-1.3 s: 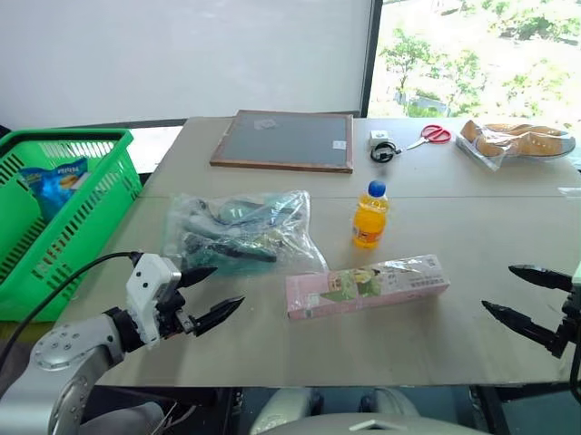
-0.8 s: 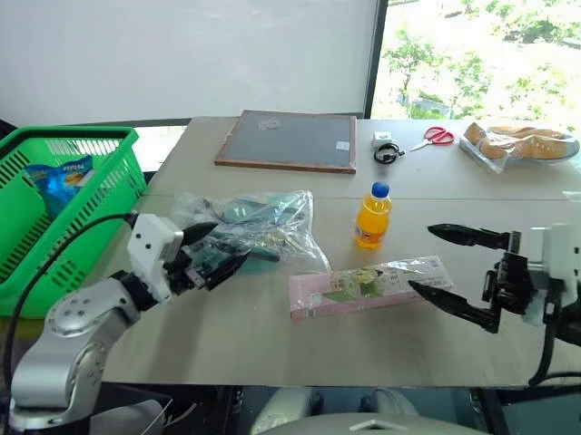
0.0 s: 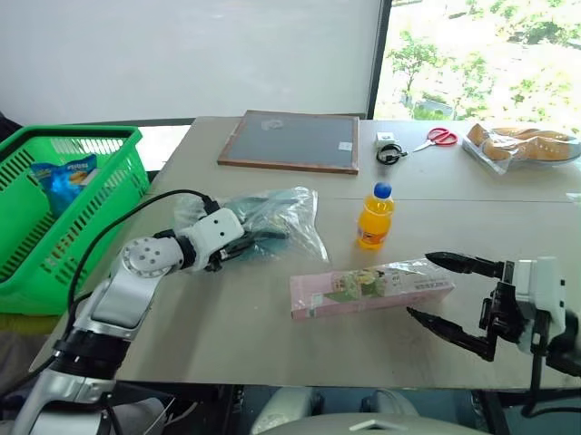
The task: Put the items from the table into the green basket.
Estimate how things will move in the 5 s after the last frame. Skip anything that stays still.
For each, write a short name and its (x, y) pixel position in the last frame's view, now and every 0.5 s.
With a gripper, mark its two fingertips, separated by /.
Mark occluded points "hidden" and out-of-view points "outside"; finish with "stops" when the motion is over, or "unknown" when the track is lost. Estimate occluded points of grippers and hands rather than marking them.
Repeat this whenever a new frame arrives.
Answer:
clear plastic bag with teal item: (248, 227) (213, 176) (191, 184) (193, 179) (200, 164) (201, 165) (199, 167) (192, 171) (191, 174) (215, 169) (238, 164)
long pink box: (370, 288) (360, 288) (348, 287) (353, 284) (361, 282) (362, 281) (360, 280) (355, 279) (326, 261) (206, 186) (86, 110)
orange drink bottle with blue cap: (375, 217) (363, 216) (349, 215) (354, 209) (365, 204) (364, 204) (362, 203) (358, 203) (357, 204) (373, 208) (389, 211)
left gripper: (263, 227)/(287, 236) (236, 163)/(247, 167) (243, 171)/(252, 185) (245, 174)/(257, 190) (247, 179)/(264, 194) (283, 224)/(298, 254) (316, 252)/(327, 291) (337, 263)/(342, 303) (317, 252)/(321, 284) (210, 185)/(213, 221) (103, 118)/(106, 158)
right gripper: (424, 255)/(406, 307) (429, 255)/(408, 306) (432, 258)/(411, 308) (433, 256)/(413, 306) (438, 254)/(419, 303) (441, 258)/(422, 305) (446, 263)/(426, 311) (452, 270)/(432, 318) (447, 266)/(428, 316) (405, 226)/(385, 275) (364, 187)/(342, 235)

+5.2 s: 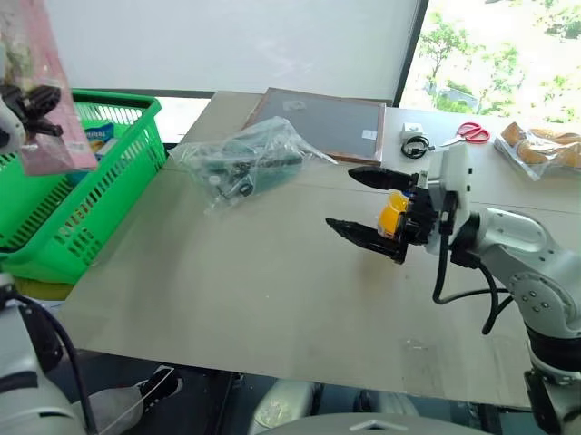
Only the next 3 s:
clear plastic bag with teal item: (248, 162) (230, 167) (208, 174) (188, 184) (164, 196) (141, 204) (193, 185)
long pink box: (38, 80) (52, 138) (43, 188) (20, 206) hidden hidden (42, 198)
orange drink bottle with blue cap: (395, 213) (383, 214) (368, 213) (352, 212) (340, 209) (253, 143) (62, 111)
left gripper: (60, 92)/(63, 132) (43, 112)/(55, 135) (83, 132)/(99, 139) (221, 175)/(241, 191) (341, 209)/(361, 230) (256, 138)/(280, 155) (64, 112)/(94, 121)
right gripper: (347, 171)/(325, 219) (349, 170)/(324, 215) (366, 176)/(337, 218) (404, 193)/(370, 231) (437, 210)/(399, 245) (409, 196)/(375, 238) (361, 181)/(337, 238)

